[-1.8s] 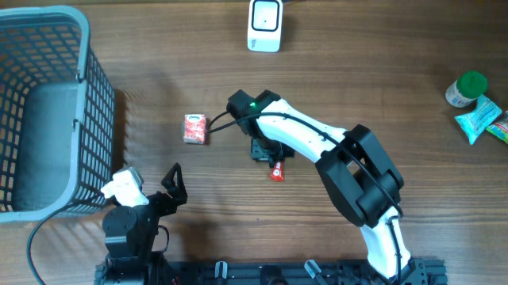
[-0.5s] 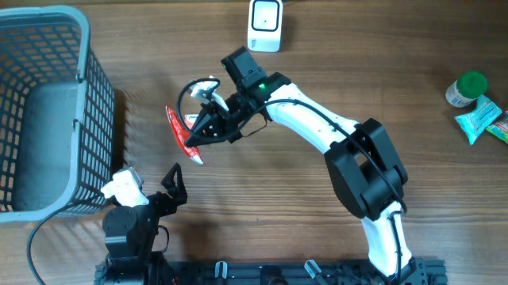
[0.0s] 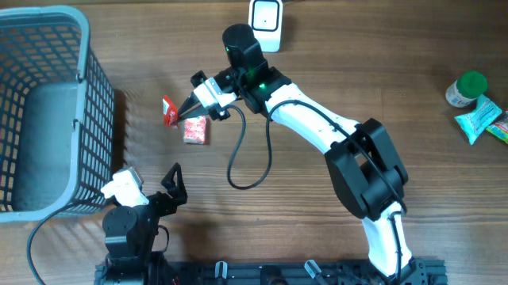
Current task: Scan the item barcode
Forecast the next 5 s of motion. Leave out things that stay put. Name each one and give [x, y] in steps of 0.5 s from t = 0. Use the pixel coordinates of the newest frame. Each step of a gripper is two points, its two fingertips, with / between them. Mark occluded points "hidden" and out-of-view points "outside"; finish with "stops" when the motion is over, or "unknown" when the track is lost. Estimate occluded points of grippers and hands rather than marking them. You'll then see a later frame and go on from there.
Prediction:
long red sachet: [169, 112] [168, 111] [180, 105] [221, 82] [244, 27] [248, 33] [295, 44] [419, 97] [457, 122] [469, 138] [476, 147]
robot's right gripper: [171, 122]/[171, 121] [164, 110]/[164, 109] [191, 116]/[191, 116] [225, 92]/[225, 92] [248, 19]/[248, 19] [245, 39]/[245, 40] [278, 53]/[279, 53] [427, 97]/[427, 97] [472, 148]/[472, 148] [455, 99]/[467, 127] [270, 70]/[305, 75]

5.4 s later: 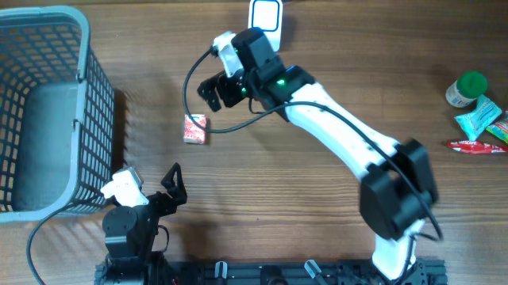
small red and white tissue pack: [195, 129] [195, 129] [195, 129] [209, 123] [260, 108] [283, 127] [283, 127] [283, 127] [282, 128] [280, 130] [274, 139]
robot's right gripper: [199, 93]/[229, 75] [187, 118]/[203, 98] [193, 127]/[204, 112] [215, 112]/[216, 112] [275, 100]/[275, 100] [279, 122]/[314, 130] [270, 113]/[304, 104] [262, 132]/[291, 115] [269, 139]/[295, 124] [271, 129]/[295, 122] [265, 154]/[287, 152]

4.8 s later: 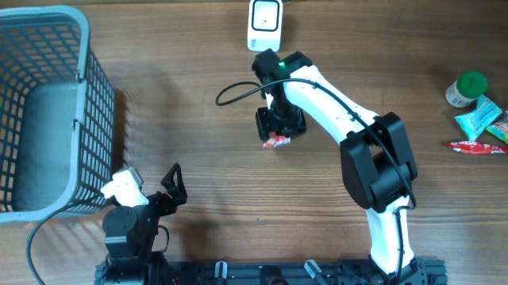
small red and white tissue pack: [277, 137] [270, 141] [265, 144] hidden hidden hidden hidden hidden [441, 111] stops
robot's right gripper: [265, 142]/[288, 139] [265, 163]/[289, 162] [248, 135]/[267, 136] [237, 29]/[255, 30] outside [255, 10]/[269, 11] [308, 18]/[327, 16] [426, 97]/[443, 100] [425, 68]/[462, 85] [396, 36]/[441, 53] [406, 26]/[453, 42]

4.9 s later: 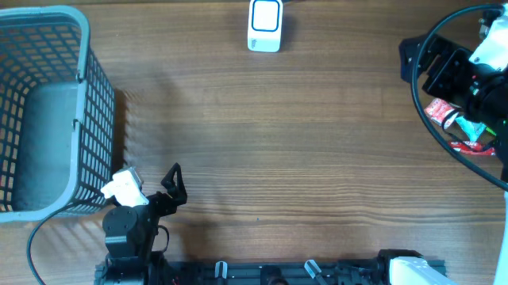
robot's left gripper: [142, 176]/[176, 166] [142, 176]/[176, 166] [142, 176]/[176, 166] [142, 176]/[176, 166] [142, 176]/[176, 166] [142, 176]/[176, 166] [138, 169]/[172, 160] [144, 151]/[183, 152] stops
robot's right gripper: [402, 44]/[448, 63] [399, 44]/[456, 31] [408, 136]/[468, 118] [396, 144]/[447, 135] [374, 142]/[414, 144] stops

